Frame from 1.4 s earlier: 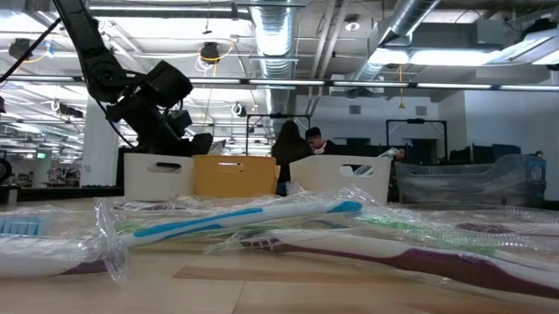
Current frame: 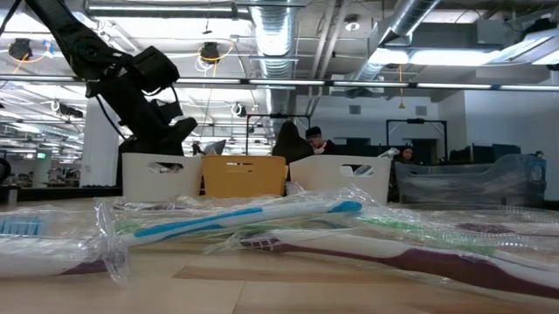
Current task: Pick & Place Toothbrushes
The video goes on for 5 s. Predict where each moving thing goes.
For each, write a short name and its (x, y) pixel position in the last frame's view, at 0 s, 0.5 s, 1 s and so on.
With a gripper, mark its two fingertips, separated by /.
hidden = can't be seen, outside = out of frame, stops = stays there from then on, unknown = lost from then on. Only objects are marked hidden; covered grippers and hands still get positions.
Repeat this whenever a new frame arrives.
robot's left gripper: (177, 169)/(184, 168) (171, 169)/(180, 168) (170, 168)/(178, 167) (167, 141)/(174, 138) (173, 74)/(171, 61) (151, 57)/(138, 42) (114, 106)/(86, 92) (145, 171)/(114, 168) (173, 190)/(135, 190) (174, 215)/(143, 218) (166, 217)/(133, 219)

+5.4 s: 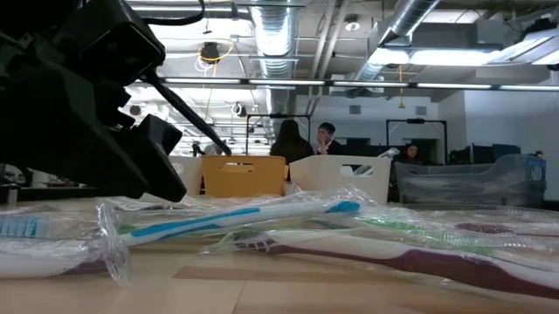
green wrapped toothbrush: (218, 229) (225, 228) (243, 228) (254, 88) (251, 90) (245, 142) (240, 158) (241, 163) (241, 169) (241, 176) hidden
blue and white wrapped toothbrush: (185, 225) (189, 225) (192, 224) (207, 274) (210, 281) stops
robot's left gripper: (178, 196)/(143, 192) (171, 237)/(131, 236) (158, 244)/(155, 244) (187, 105)/(186, 104) (228, 79)/(229, 78) (225, 147)/(225, 147) (221, 152)/(222, 152) (221, 155)/(222, 155) stops

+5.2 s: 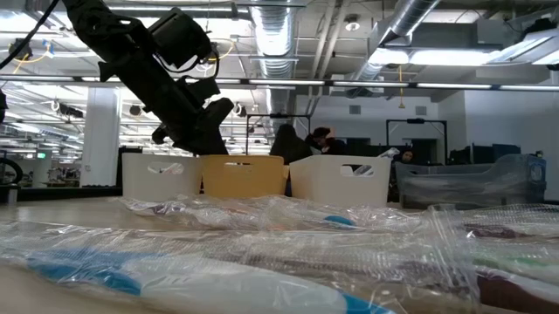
purple wrapped toothbrush: (498, 230) (498, 230) (498, 230) (498, 230) (498, 230) (498, 230) (498, 230) (498, 230) (498, 230) (498, 230) (500, 194)
robot's left gripper: (217, 158)/(225, 157) (224, 122)/(232, 118) (214, 99)/(219, 92) (199, 96)/(201, 88) (199, 96)/(201, 88) (199, 97)/(201, 89) (197, 99)/(199, 92) (195, 104)/(196, 97) (178, 139)/(179, 135) (186, 128)/(187, 122) (185, 102)/(182, 95)
robot's right gripper: outside outside outside outside outside outside/(545, 30) outside/(536, 153) outside/(540, 178) outside/(534, 222) outside/(548, 237) outside/(557, 226)

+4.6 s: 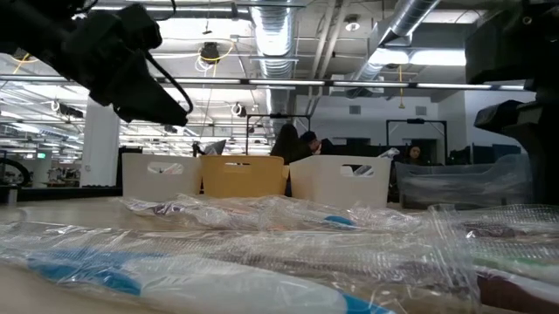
purple wrapped toothbrush: (498, 230) (501, 181) (504, 131) (505, 104) (494, 121) (481, 140) (479, 167) (477, 187) (476, 195) stops
blue wrapped toothbrush: (275, 218) (271, 218) (267, 218) stops
robot's left gripper: (185, 123)/(184, 117) (187, 90)/(182, 81) (193, 97)/(184, 87) (195, 82)/(182, 69) (196, 78)/(183, 65) (197, 76)/(184, 63) (197, 76)/(184, 63) (197, 76)/(184, 64) (197, 76)/(184, 64) (192, 72)/(176, 59) (198, 74)/(184, 62)
robot's right gripper: outside/(552, 239) outside outside (524, 109)/(524, 109) (503, 117)/(503, 117) (496, 143)/(496, 143) (501, 168)/(502, 167) (482, 171)/(490, 168) (425, 99)/(436, 111) (416, 42)/(398, 74) (358, 88)/(341, 123)

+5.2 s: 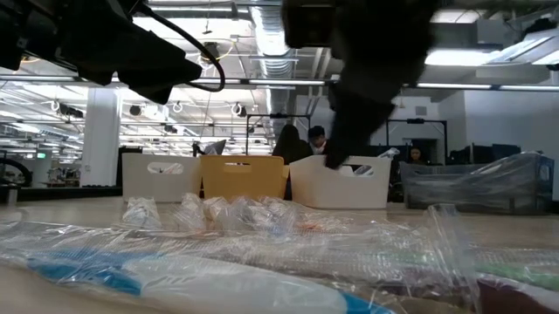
blue wrapped toothbrush: (264, 218) (264, 218) (264, 218) (262, 218) (260, 217) (257, 215) (256, 215) (252, 211) (248, 210) (265, 202) (282, 194)
yellow wrapped toothbrush: (223, 215) (223, 215) (223, 215) (221, 215) (221, 215) (221, 215) (219, 214) (211, 212) stops
red wrapped toothbrush: (190, 216) (190, 216) (190, 216) (190, 216) (190, 216) (190, 216) (190, 216) (183, 216) (166, 215) stops
robot's left gripper: (198, 73)/(183, 62) (197, 73)/(182, 61) (197, 73)/(182, 61) (194, 80)/(179, 68) (194, 77)/(178, 65) (192, 77)/(176, 64) (192, 76)/(176, 63) (186, 74)/(169, 59) stops
robot's right gripper: (335, 147)/(331, 164) (287, 134)/(289, 155) (242, 157)/(250, 178) (245, 176)/(253, 199) (245, 179)/(257, 205) (260, 199)/(270, 212) (262, 209)/(270, 212) (268, 211)/(271, 210) (270, 210)/(271, 210) (278, 225)/(278, 225) (299, 208)/(299, 208)

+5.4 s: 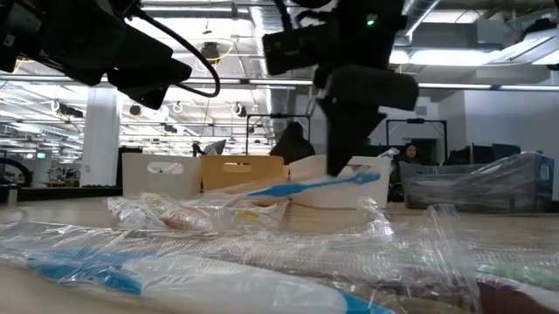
blue wrapped toothbrush: (295, 188) (313, 166) (331, 145) (347, 133) (350, 157) (346, 167) (344, 172) stops
robot's left gripper: (187, 74)/(170, 59) (199, 78)/(185, 66) (197, 76)/(183, 64) (196, 77)/(182, 64) (195, 76)/(180, 63) (194, 76)/(178, 63) (194, 77)/(178, 63) (204, 82)/(191, 70) (183, 59)/(162, 51) (134, 40)/(108, 29) outside
robot's right gripper: (331, 173)/(331, 173) (368, 107)/(368, 107) (371, 74)/(371, 74) (367, 125)/(367, 125) (357, 148)/(357, 148) (361, 150)/(365, 145) (350, 71)/(358, 73) outside outside outside outside

